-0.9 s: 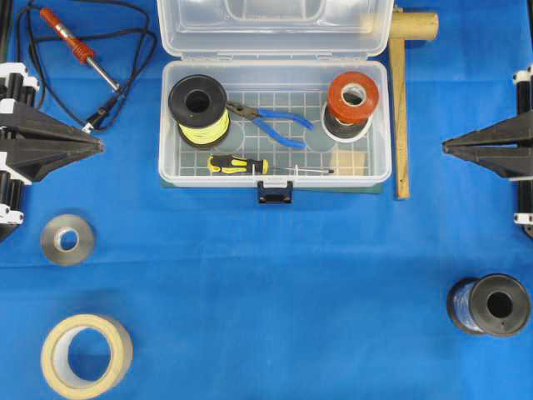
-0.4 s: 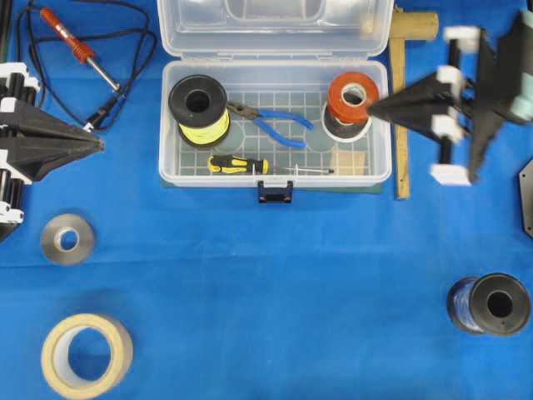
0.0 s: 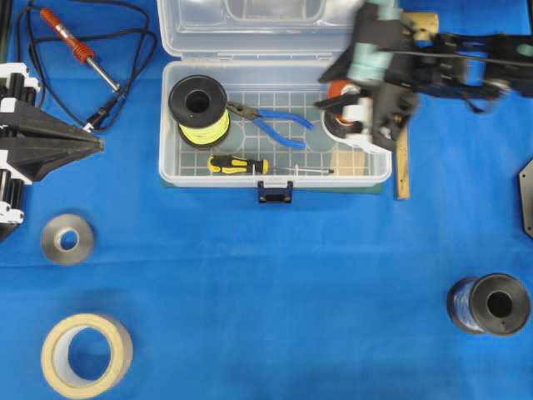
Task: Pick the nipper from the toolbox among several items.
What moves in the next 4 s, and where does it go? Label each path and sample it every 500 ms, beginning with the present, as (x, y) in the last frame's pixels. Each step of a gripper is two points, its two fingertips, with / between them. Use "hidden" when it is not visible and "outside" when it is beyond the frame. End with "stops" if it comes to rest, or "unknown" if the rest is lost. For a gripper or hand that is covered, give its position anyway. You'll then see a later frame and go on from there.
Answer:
blue-handled nipper pliers: (271, 124) (271, 124) (269, 121) (269, 115) (275, 85) (270, 177) (265, 256) (264, 275) (264, 275)
robot's right gripper: (315, 110)/(324, 77) (286, 122)/(297, 78) (279, 127)/(289, 93) (279, 116)/(282, 104) (286, 75)/(290, 62) (297, 162)/(299, 148) (280, 271)/(280, 258) (285, 274)/(287, 261) (299, 265)/(304, 212)

